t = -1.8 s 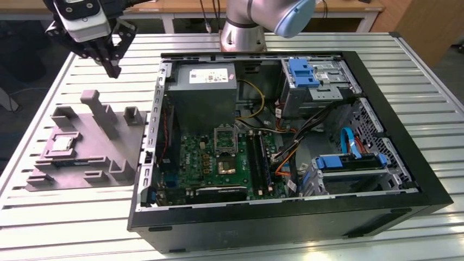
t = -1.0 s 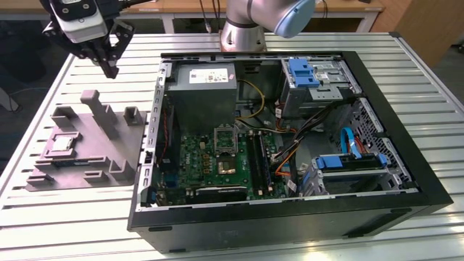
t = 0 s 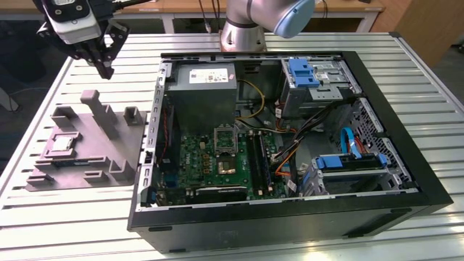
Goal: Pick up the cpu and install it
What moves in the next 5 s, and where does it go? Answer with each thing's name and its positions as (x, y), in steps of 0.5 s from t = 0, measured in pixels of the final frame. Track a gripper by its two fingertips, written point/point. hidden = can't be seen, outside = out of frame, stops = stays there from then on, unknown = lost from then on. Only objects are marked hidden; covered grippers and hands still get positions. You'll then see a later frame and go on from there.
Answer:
gripper: (111, 80)/(111, 80) (107, 80)/(107, 80) (104, 81)/(104, 81) (102, 81)/(101, 81) (99, 82)/(99, 82) (97, 82)/(97, 82) (95, 82)/(94, 82) (92, 83)/(92, 83) (90, 83)/(90, 83) (88, 83)/(88, 83) (86, 84)/(86, 84)

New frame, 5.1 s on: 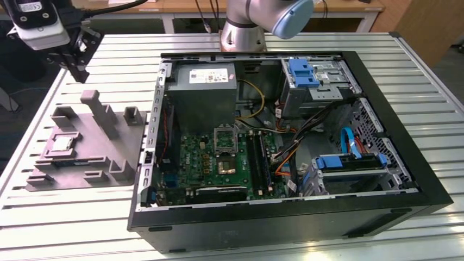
gripper: (86, 84)/(85, 84) (83, 84)/(82, 84) (80, 84)/(79, 84) (77, 85)/(77, 85) (75, 85)/(75, 85) (74, 85)/(73, 85) (74, 85)/(73, 85) (74, 85)/(73, 85) (70, 85)/(69, 85) (64, 86)/(64, 86) (61, 86)/(61, 86)

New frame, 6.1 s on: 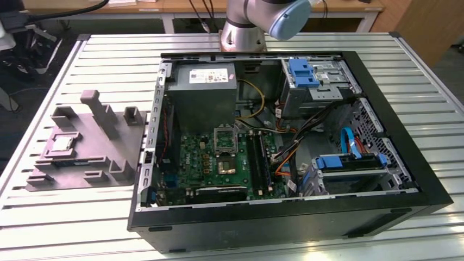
gripper: (48, 87)/(48, 87) (37, 88)/(37, 88) (28, 88)/(28, 88) (27, 88)/(26, 88) (27, 88)/(26, 88) (27, 88)/(26, 88) (32, 89)/(21, 88) (37, 89)/(15, 88) (43, 91)/(11, 90) stops

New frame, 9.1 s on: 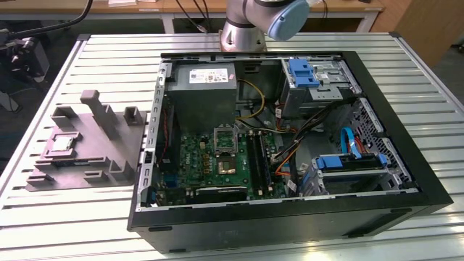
gripper: (46, 94)/(14, 95) (46, 94)/(14, 95) (47, 96)/(16, 97) (48, 97)/(16, 98) (48, 97)/(16, 98) (49, 97)/(17, 98) (50, 98)/(18, 99) (51, 100)/(20, 101) (53, 103)/(23, 104) stops

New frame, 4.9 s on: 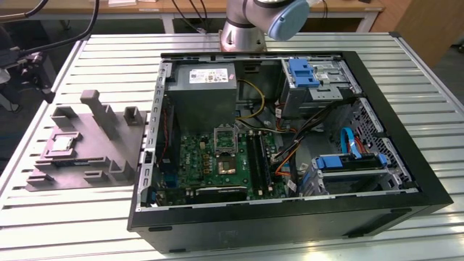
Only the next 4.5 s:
gripper: (53, 104)/(23, 105) (53, 105)/(23, 106) (53, 105)/(23, 106) (52, 106)/(22, 107) (54, 108)/(24, 109) (56, 111)/(26, 112) stops

